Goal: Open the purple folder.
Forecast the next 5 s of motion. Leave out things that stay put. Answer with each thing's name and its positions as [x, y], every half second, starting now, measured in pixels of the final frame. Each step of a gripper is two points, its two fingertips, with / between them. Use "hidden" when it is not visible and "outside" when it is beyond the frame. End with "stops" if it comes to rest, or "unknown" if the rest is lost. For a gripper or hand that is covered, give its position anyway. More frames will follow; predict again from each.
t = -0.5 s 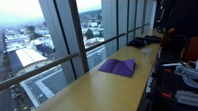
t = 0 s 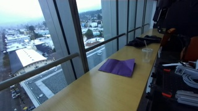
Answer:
purple folder: [118, 67] [118, 67] [118, 67] [118, 67] [118, 67] [118, 67] [118, 67] [118, 67] [117, 68] [120, 61] [120, 51]
gripper: [160, 25]/[155, 27] [145, 32]/[140, 34] [134, 39]/[129, 41] [133, 46]/[129, 48] [134, 51]/[129, 53] [135, 55]/[131, 56] [135, 58]/[131, 60] [135, 61]/[132, 62] [132, 61]/[132, 61] [132, 49]/[132, 50] [131, 37]/[131, 37]

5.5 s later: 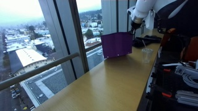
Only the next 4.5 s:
purple folder: [117, 45] [120, 51] [123, 56] [124, 57] [123, 58] [123, 61] [123, 64] [124, 68] stops
gripper: [131, 34]/[131, 34] [136, 43]/[136, 43] [141, 50]/[141, 50] [142, 53]/[142, 53] [141, 55]/[141, 55] [139, 52]/[138, 57] [138, 48]/[136, 55] [138, 51]/[134, 57] [131, 49]/[128, 53] [129, 38]/[126, 41]

